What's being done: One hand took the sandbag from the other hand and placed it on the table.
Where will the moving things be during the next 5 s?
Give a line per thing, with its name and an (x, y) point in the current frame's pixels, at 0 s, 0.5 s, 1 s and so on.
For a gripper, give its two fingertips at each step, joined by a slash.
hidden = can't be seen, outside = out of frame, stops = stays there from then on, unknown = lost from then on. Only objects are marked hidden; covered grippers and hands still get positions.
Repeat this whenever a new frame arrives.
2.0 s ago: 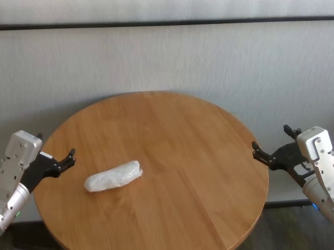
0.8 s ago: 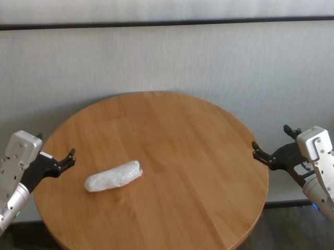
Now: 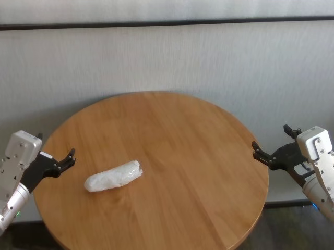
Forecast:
robot's left gripper: (43, 129)/(72, 144) (48, 132)/(76, 151) (68, 145)/(91, 169) (86, 156)/(103, 183) (94, 157)/(108, 185) (100, 157)/(112, 184) (102, 157)/(115, 182) (104, 158)/(117, 182) (105, 159)/(118, 183) (106, 161)/(117, 181) (108, 163)/(116, 177)

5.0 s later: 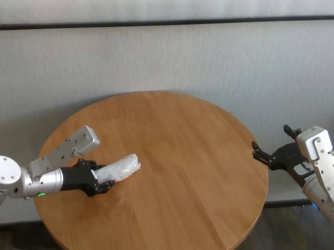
white wrapped sandbag: (115, 171) (115, 168) (125, 151) (135, 133) (147, 130) stops
robot's left gripper: (108, 163)/(116, 177) (109, 157)/(116, 168) (115, 138)/(123, 148) (129, 128)/(137, 138) (139, 126)/(147, 136) stops
robot's right gripper: (253, 144)/(281, 130) (253, 144)/(281, 130) (253, 144)/(281, 130) (253, 144)/(281, 130) (253, 144)/(281, 130) (241, 141)/(269, 125) (217, 140)/(242, 128) (199, 144)/(219, 138) (183, 139)/(201, 137) (172, 133)/(187, 133) (163, 128)/(178, 129)

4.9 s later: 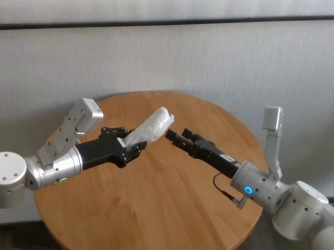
white wrapped sandbag: (148, 130) (148, 130) (148, 130) (148, 130) (148, 130) (148, 129) (148, 129) (148, 129) (148, 128) (152, 125) (173, 123)
robot's left gripper: (139, 127)/(147, 137) (139, 127)/(147, 137) (139, 127)/(147, 137) (139, 127)/(147, 137) (139, 127)/(147, 137) (139, 127)/(147, 137) (139, 127)/(147, 137) (138, 126)/(148, 138) (136, 122)/(150, 141) (134, 120)/(152, 144) (134, 120)/(152, 145)
robot's right gripper: (165, 130)/(179, 130) (158, 125)/(172, 126) (150, 124)/(164, 125) (144, 125)/(158, 127) (144, 126)/(156, 128) (146, 126)/(155, 127) (146, 126)/(155, 127) (147, 125)/(155, 127) (148, 124)/(156, 125) (154, 119)/(162, 120) (184, 117)/(193, 117)

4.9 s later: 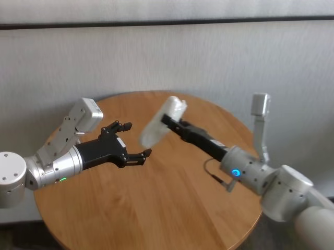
white wrapped sandbag: (163, 122) (214, 127) (225, 152) (223, 165) (213, 162) (214, 162) (207, 163) (204, 165) stops
robot's left gripper: (134, 120)/(152, 145) (134, 120)/(152, 145) (134, 120)/(152, 145) (134, 120)/(152, 145) (134, 120)/(152, 145) (134, 120)/(152, 145) (134, 120)/(152, 145) (134, 120)/(152, 145) (134, 120)/(152, 145) (133, 120)/(152, 145) (128, 114)/(148, 139)
robot's right gripper: (175, 117)/(185, 117) (212, 127)/(223, 124) (220, 151)/(231, 147) (214, 161)/(226, 156) (208, 160)/(220, 155) (207, 160)/(220, 154) (206, 160)/(222, 154) (201, 154)/(221, 144) (186, 134)/(207, 121) (171, 125)/(194, 110) (169, 124)/(191, 110)

